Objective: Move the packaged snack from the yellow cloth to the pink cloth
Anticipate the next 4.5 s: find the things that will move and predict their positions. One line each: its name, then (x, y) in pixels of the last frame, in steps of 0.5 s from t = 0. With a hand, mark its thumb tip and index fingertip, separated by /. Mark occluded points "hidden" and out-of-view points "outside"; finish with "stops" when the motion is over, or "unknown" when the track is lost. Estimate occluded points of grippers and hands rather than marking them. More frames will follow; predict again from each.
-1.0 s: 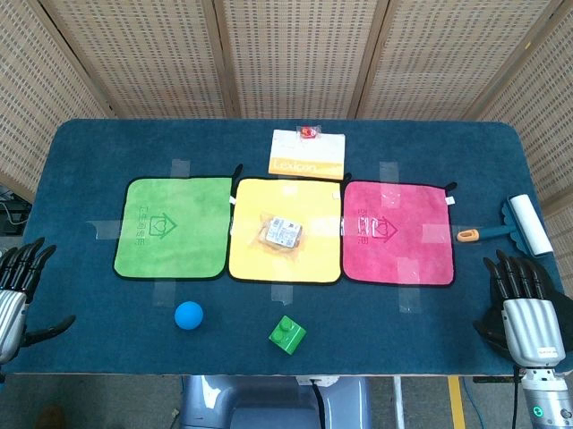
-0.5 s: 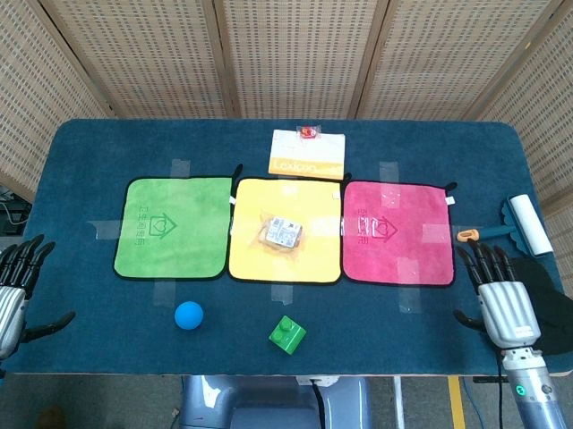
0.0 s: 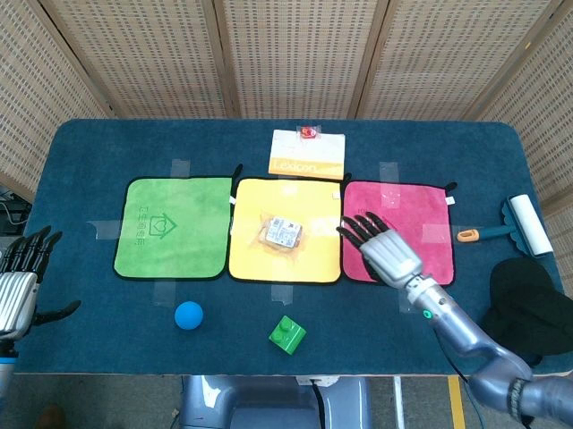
packaged snack in clear wrapper: (280, 235) (280, 235) (280, 235) (285, 235) (313, 234) (350, 236) (384, 239) hidden (386, 240) (386, 240)
left robot hand: (81, 302)/(62, 233) (80, 296)/(60, 228) (80, 294)/(60, 226) (81, 296)/(63, 228) (85, 299)/(69, 230) (89, 302)/(74, 233) (92, 306)/(78, 237) (92, 307)/(79, 238) (90, 314)/(75, 242) (74, 320)/(56, 248)
right robot hand: (372, 276)/(338, 229) (295, 264)/(257, 229) (271, 262)/(239, 240) (274, 258)/(252, 246) (303, 252)/(288, 239) (338, 250)/(325, 234) (372, 248)/(360, 232) (367, 250)/(348, 226) (416, 265)/(406, 201) (466, 306)/(477, 240)

